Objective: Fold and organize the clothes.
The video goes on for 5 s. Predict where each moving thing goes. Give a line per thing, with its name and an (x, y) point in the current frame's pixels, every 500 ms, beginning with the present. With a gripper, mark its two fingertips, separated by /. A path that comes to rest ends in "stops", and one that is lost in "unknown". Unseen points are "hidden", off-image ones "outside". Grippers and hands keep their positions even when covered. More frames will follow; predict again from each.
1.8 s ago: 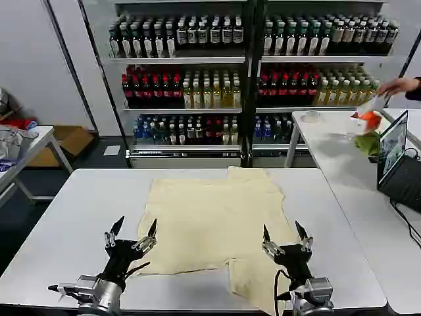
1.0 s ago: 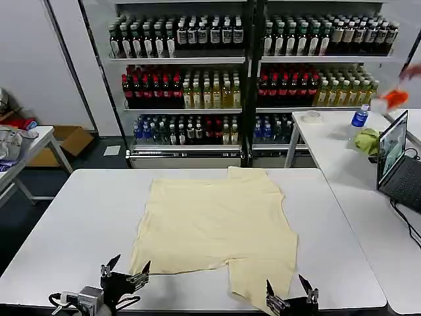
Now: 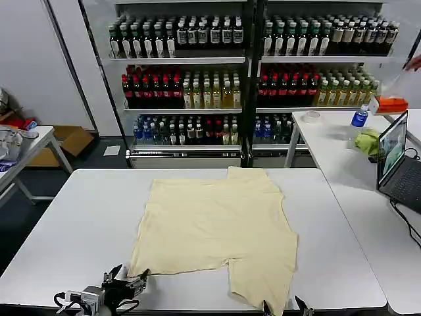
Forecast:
pale yellow T-shirt: (220, 228) (219, 229) (218, 229) (217, 226) (215, 218) (213, 210) stops
orange and white tissue pack: (388, 105) (379, 110) (370, 114) (364, 117) stops
robot's left gripper: (136, 266)/(136, 266) (137, 268)/(138, 268) (138, 269)/(138, 269) (134, 257)/(135, 257) (135, 241)/(135, 241) (133, 227)/(134, 227) (140, 217)/(140, 217) (137, 213)/(158, 218) (134, 217)/(155, 221) (133, 224)/(154, 228) (143, 227)/(143, 227)
robot's right gripper: (271, 299)/(285, 296) (276, 298)/(276, 298) (275, 296)/(275, 296) (278, 279)/(278, 279) (279, 248)/(279, 248) (277, 222)/(277, 222) (274, 204)/(274, 204) (256, 200)/(277, 193) (259, 206)/(280, 199) (269, 223)/(290, 219) (279, 235)/(279, 235)

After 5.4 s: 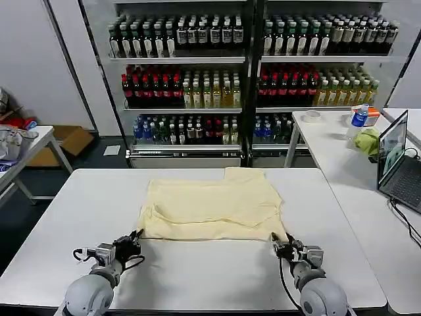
pale yellow T-shirt: (214, 207) (216, 216) (218, 231) (219, 245) stops
robot's left gripper: (141, 229)/(142, 230) (143, 237)/(143, 237) (144, 256)/(144, 257) (124, 272)/(149, 277) (110, 257)/(136, 261) (110, 224)/(134, 225) (129, 205)/(150, 206) (136, 204)/(156, 205) (149, 211)/(150, 211) (153, 213)/(153, 213) (152, 205)/(152, 205)
robot's right gripper: (279, 237)/(279, 237) (283, 244)/(283, 244) (287, 264)/(287, 264) (283, 278)/(308, 273) (289, 253)/(316, 248) (278, 206)/(301, 203) (263, 183)/(283, 181) (253, 185)/(272, 184) (255, 191)/(261, 191) (256, 196)/(256, 196) (254, 190)/(254, 190)

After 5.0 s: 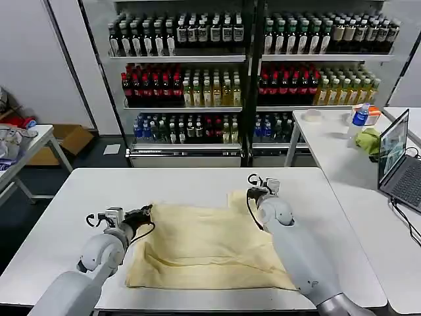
pale yellow T-shirt: (218, 244) (217, 247) (216, 250) (216, 254) (217, 258) (217, 261) (218, 261) (217, 261) (213, 261) (209, 261) (193, 258)
robot's left gripper: (152, 204)/(152, 204) (150, 204)/(150, 204) (145, 214)/(145, 214) (144, 225)/(144, 225) (144, 238)/(144, 238) (131, 247)/(153, 251) (125, 249)/(148, 252) (145, 255)/(145, 255) (152, 261)/(152, 261) (147, 259)/(147, 259) (115, 246)/(116, 246)
robot's right gripper: (254, 189)/(254, 189) (263, 179)/(263, 179) (272, 190)/(272, 190) (282, 207)/(282, 207) (288, 227)/(288, 227) (272, 240)/(295, 241) (280, 229)/(304, 230) (281, 225)/(305, 226) (285, 224)/(310, 226) (287, 222)/(312, 224) (286, 218)/(310, 221)

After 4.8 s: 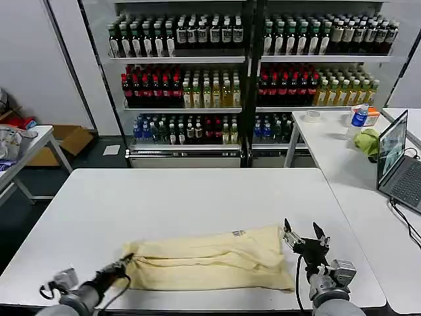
pale yellow T-shirt: (207, 261) (173, 255) (167, 252) (181, 254) (188, 254) (189, 255) (189, 255) (189, 255) (190, 255) (192, 256) (195, 256)
robot's left gripper: (133, 255)/(134, 255) (86, 232)/(87, 231) (106, 218)/(107, 218) (152, 219)/(152, 219) (187, 226)/(188, 226) (197, 230)/(213, 223) (184, 231)/(200, 224) (144, 236)/(161, 229) (143, 243)/(158, 235) (160, 240)/(165, 237) (166, 242)/(166, 242)
robot's right gripper: (287, 220)/(311, 222) (286, 216)/(310, 218) (286, 215)/(310, 218) (285, 214)/(309, 216) (284, 213)/(309, 214) (283, 213)/(307, 214) (282, 211)/(307, 212) (283, 209)/(307, 211) stops

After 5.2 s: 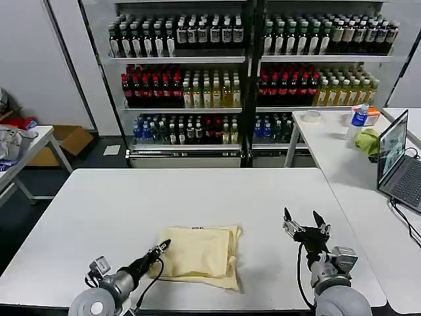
pale yellow T-shirt: (197, 256) (182, 250) (164, 239) (146, 229) (153, 222) (189, 221) (204, 224) stops
robot's left gripper: (167, 241)/(167, 241) (157, 232)/(157, 232) (73, 206)/(73, 206) (104, 204)/(105, 204) (171, 204)/(171, 204) (208, 207)/(228, 205) (214, 200)/(233, 196) (146, 201)/(166, 196) (133, 232)/(157, 229) (149, 242)/(173, 243) (151, 244)/(174, 244)
robot's right gripper: (286, 209)/(311, 211) (288, 207)/(312, 209) (284, 202)/(308, 205) (285, 203)/(309, 206) (285, 207)/(310, 210) (285, 207)/(309, 209) (279, 206)/(303, 207) (267, 203)/(291, 202) (264, 203)/(288, 202) (265, 205)/(289, 203) (266, 205)/(291, 204)

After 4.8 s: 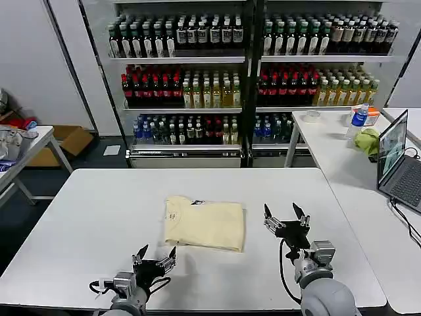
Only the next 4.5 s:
robot's left gripper: (150, 244)/(174, 246) (149, 238)/(172, 238) (151, 237)/(173, 238) (150, 241)/(172, 241) (145, 237)/(167, 237) (130, 226)/(154, 225) (123, 228)/(148, 227) (117, 217)/(143, 215) (117, 212)/(143, 211) (119, 213)/(146, 212)
robot's right gripper: (266, 205)/(290, 203) (267, 206)/(291, 204) (269, 205)/(293, 204) (269, 205)/(293, 203) (269, 205)/(294, 204) (269, 205)/(294, 203) (270, 202)/(295, 201) (276, 199)/(302, 197) (277, 202)/(304, 199) (280, 204)/(308, 200)

